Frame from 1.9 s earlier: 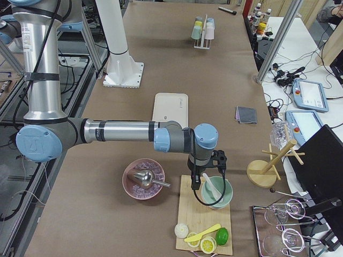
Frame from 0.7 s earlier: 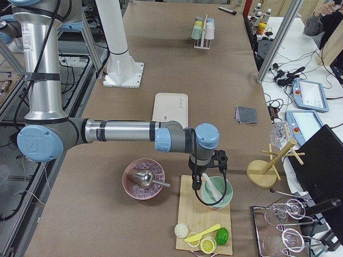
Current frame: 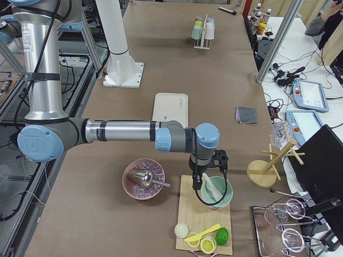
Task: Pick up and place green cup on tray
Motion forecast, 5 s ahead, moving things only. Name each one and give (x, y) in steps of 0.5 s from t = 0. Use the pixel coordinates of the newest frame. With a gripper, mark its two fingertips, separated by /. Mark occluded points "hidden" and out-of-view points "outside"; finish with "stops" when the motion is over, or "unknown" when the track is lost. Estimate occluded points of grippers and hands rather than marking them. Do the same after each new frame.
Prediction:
robot's left gripper: outside outside outside outside outside/(178, 1) (188, 1)/(182, 6) (192, 4)/(184, 10) (192, 6)/(184, 13) (192, 12)/(183, 17) (194, 16)/(186, 18) (192, 23)/(186, 20)
robot's right gripper: (194, 168)/(195, 187) (194, 168)/(195, 186) (196, 164)/(197, 183) (197, 158)/(195, 177) (196, 145)/(194, 162) (194, 131)/(191, 146) (186, 122)/(184, 136) (175, 122)/(174, 136) (171, 125)/(170, 139) (173, 126)/(172, 139) (174, 125)/(174, 136)

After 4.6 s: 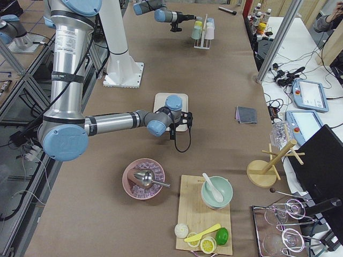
cream tray: (170, 112) (170, 112) (170, 112) (170, 112) (170, 112) (171, 111) (176, 105) (186, 96) (194, 88) (193, 82) (192, 77)
robot's left gripper: (193, 17)/(186, 18) (192, 24)/(186, 21) (190, 27)/(185, 23) (190, 30)/(186, 25) (191, 33)/(187, 28) (193, 33)/(189, 29) (197, 31)/(192, 27) (197, 32)/(193, 27) (197, 32)/(193, 27) (198, 30)/(194, 26) (199, 30)/(195, 25)
robot's right gripper: (173, 126)/(173, 138) (174, 126)/(174, 136) (173, 126)/(172, 135) (171, 126)/(171, 134) (169, 127)/(168, 133) (168, 130)/(168, 132) (171, 126)/(171, 126) (181, 116)/(181, 117) (195, 107)/(195, 107) (196, 95)/(196, 96) (190, 92)/(190, 92)

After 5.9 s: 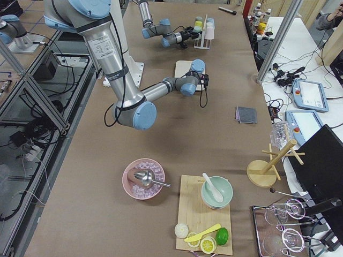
green cup: (197, 33) (197, 32) (196, 31) (191, 30) (186, 30) (183, 33) (182, 43) (182, 53) (185, 58) (190, 62) (195, 66)
robot's left gripper: (200, 31)/(195, 26) (201, 30)/(197, 26) (200, 26)/(196, 23) (197, 15)/(193, 13) (191, 14)/(186, 15) (183, 28)/(179, 35) (181, 42)/(178, 48) (181, 56)/(179, 61) (185, 66)/(183, 71) (189, 68)/(188, 73) (195, 68)/(195, 73)
robot's right gripper: (188, 90)/(188, 91) (186, 90)/(186, 92) (189, 86)/(188, 95) (199, 89)/(198, 101) (199, 100)/(199, 113) (195, 125)/(196, 140) (187, 153)/(188, 171) (186, 158)/(186, 176) (184, 155)/(184, 173) (183, 157)/(182, 175) (183, 159)/(181, 177)

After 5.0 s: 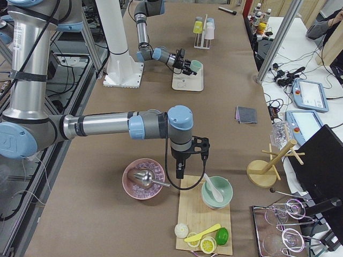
green cup: (195, 66) (194, 68) (192, 69) (191, 70) (189, 71) stops
robot's left gripper: (195, 68)/(195, 73) (196, 68)/(196, 74) (194, 69)/(195, 75) (192, 71)/(192, 76) (189, 71)/(189, 77) (187, 68)/(187, 76) (188, 62)/(187, 69) (190, 55)/(189, 62) (197, 43)/(192, 50) (203, 39)/(198, 46) (211, 25)/(205, 32)

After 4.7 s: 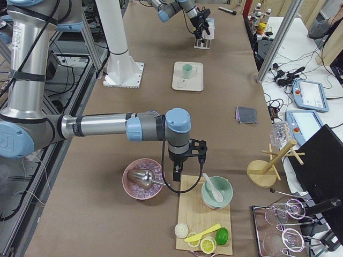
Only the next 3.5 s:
robot's left gripper: (207, 34)/(202, 41) (207, 17)/(202, 24) (199, 4)/(196, 9) outside/(194, 1) outside stops

